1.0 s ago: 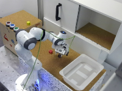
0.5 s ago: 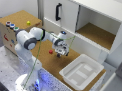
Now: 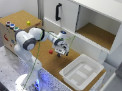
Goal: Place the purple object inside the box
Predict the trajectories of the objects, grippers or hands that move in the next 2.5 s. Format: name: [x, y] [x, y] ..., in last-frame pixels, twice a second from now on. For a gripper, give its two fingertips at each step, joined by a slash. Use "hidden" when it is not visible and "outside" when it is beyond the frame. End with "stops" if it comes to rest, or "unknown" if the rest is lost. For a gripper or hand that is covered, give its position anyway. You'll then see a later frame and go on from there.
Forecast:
dark purple object: [59, 55] [61, 52] [67, 54] [73, 59] [79, 65] [85, 70]
gripper: [61, 53]/[59, 52] [64, 50]/[61, 50] [69, 51]/[66, 51] [76, 58]/[73, 57] [84, 63]/[81, 62] [88, 69]/[85, 68]

